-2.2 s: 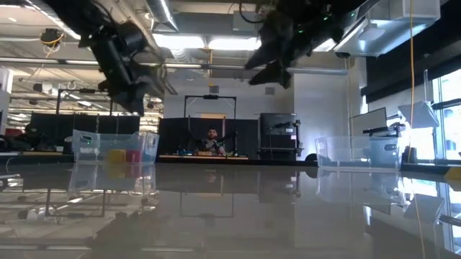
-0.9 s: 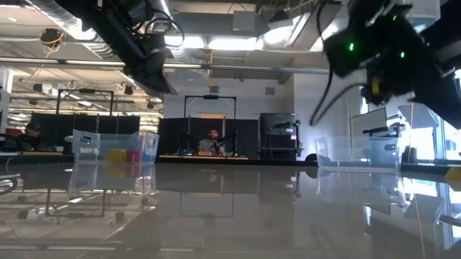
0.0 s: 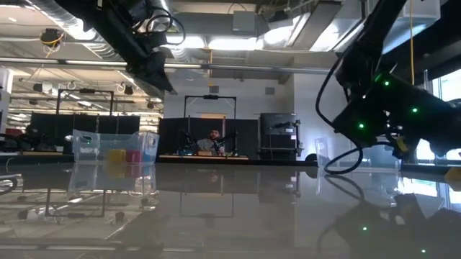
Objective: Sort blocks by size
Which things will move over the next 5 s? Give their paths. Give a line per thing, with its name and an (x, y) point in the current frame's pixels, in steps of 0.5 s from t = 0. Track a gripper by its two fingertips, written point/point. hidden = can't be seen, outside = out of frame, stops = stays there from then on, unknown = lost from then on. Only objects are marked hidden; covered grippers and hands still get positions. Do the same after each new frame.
red cube: hidden hidden (350, 167) (332, 165) (332, 165) (332, 165) (268, 122) (218, 55) (214, 24) (210, 9) (207, 4)
yellow triangular block: (454, 173) (431, 172) (426, 172) stops
robot's left gripper: (164, 88)/(171, 90) (164, 88)/(171, 90) (164, 88)/(171, 90) (164, 89)/(170, 91) (164, 89)/(170, 91) (164, 89)/(170, 90) (185, 74)/(185, 75) (202, 43)/(198, 51) (209, 15)/(209, 25) (214, 7)/(214, 17) (215, 1)/(215, 7)
robot's right gripper: outside outside (348, 156)/(348, 156) (320, 128)/(320, 128) (332, 158)/(328, 155) (328, 170)/(326, 167) (260, 118)/(261, 121) (212, 46)/(213, 54) (207, 6)/(207, 16) outside/(204, 7) outside/(204, 8)

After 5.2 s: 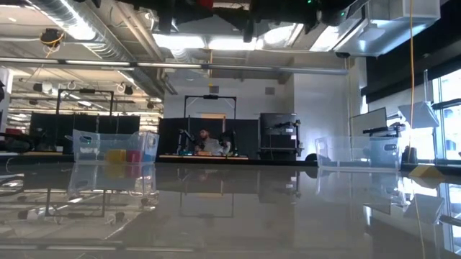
red cube: (206, 2) (183, 44) (159, 86) (136, 127) hidden hidden hidden hidden hidden hidden hidden
robot's left gripper: (211, 6)/(212, 12) (186, 51)/(188, 55) (153, 91)/(158, 92) (131, 133)/(136, 135) (131, 128)/(139, 131) (165, 88)/(170, 86) (184, 78)/(187, 73) (195, 74)/(196, 65) (202, 58)/(201, 45) stops
robot's right gripper: outside/(213, 9) (242, 22)/(247, 38) (245, 36)/(251, 50) (247, 41)/(253, 55) (250, 45)/(257, 58) (311, 57)/(315, 73) (384, 37)/(387, 64) outside outside outside outside

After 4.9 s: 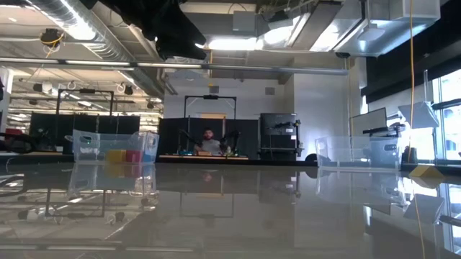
small yellow block: hidden hidden hidden (282, 101) (216, 60) (211, 43) (208, 32) (207, 30) (176, 70) (143, 107) (132, 127)
robot's left gripper: (204, 55)/(203, 42) (204, 55)/(203, 42) (193, 42)/(190, 29) (184, 39)/(181, 37) (187, 42)/(184, 47) (209, 28)/(205, 39) (212, 32)/(210, 38) (209, 34)/(208, 40) (176, 74)/(179, 77) (135, 114)/(140, 116) (127, 122)/(136, 125)
robot's right gripper: outside outside outside (276, 100)/(277, 107) (211, 52)/(211, 60) (204, 22)/(202, 32) (204, 22)/(202, 32) (221, 16)/(217, 35) (239, 49)/(241, 63) (237, 68)/(240, 81) (238, 71)/(243, 83)

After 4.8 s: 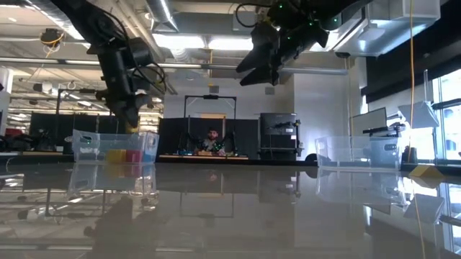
robot's left gripper: (128, 124)/(135, 127) (150, 99)/(157, 98) (178, 76)/(181, 71) (181, 64)/(183, 53) (179, 59)/(182, 47) (179, 59)/(182, 48) (179, 59)/(182, 48) (179, 59)/(182, 48) (180, 58)/(182, 47) (183, 54)/(186, 43) (183, 55)/(185, 44)
robot's right gripper: (238, 70)/(242, 82) (263, 60)/(266, 75) (341, 20)/(337, 53) outside outside outside outside outside outside outside outside

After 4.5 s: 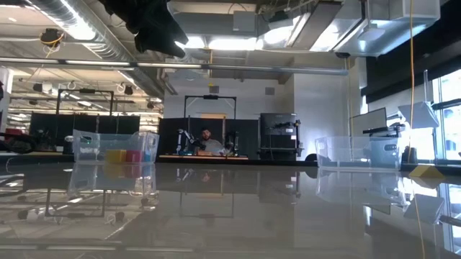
green block: hidden hidden (441, 175) (437, 173) (417, 161) (398, 150) (369, 130) (304, 77) (239, 23) (224, 15) (212, 8)
robot's left gripper: (183, 54)/(186, 43) (183, 55)/(185, 44) (183, 55)/(185, 44) (184, 54)/(184, 45) (184, 54)/(184, 47) (185, 54)/(184, 47) (188, 50)/(183, 49) (198, 34)/(188, 45) (226, 14)/(222, 28) (234, 5)/(232, 18) (230, 4)/(230, 10)
robot's right gripper: outside outside (367, 154)/(367, 154) (407, 108)/(406, 109) outside/(425, 150) (460, 199)/(426, 186) (335, 134)/(331, 135) (233, 69)/(234, 76) (225, 14)/(223, 24) (224, 4)/(222, 15) outside/(223, 22)

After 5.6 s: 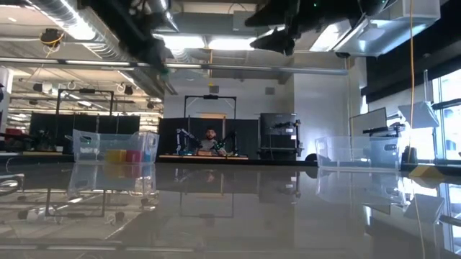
green block: (158, 67) (134, 105) (133, 142) stops
long yellow block: hidden hidden hidden hidden hidden hidden hidden hidden hidden (354, 78) (267, 25)
robot's left gripper: (164, 68)/(168, 69) (135, 111)/(140, 113) (129, 120)/(137, 124) (163, 88)/(168, 85) (183, 79)/(185, 74) (187, 74)/(187, 69) (188, 67)/(186, 59) (184, 61)/(180, 49) (183, 57)/(178, 44) (188, 51)/(184, 36) (202, 39)/(197, 19)
robot's right gripper: (246, 24)/(251, 45) (247, 36)/(253, 55) (248, 38)/(253, 57) (303, 56)/(308, 73) (376, 88)/(392, 103) (457, 83)/outside outside outside outside (384, 91)/(384, 98) (249, 22)/(252, 34)

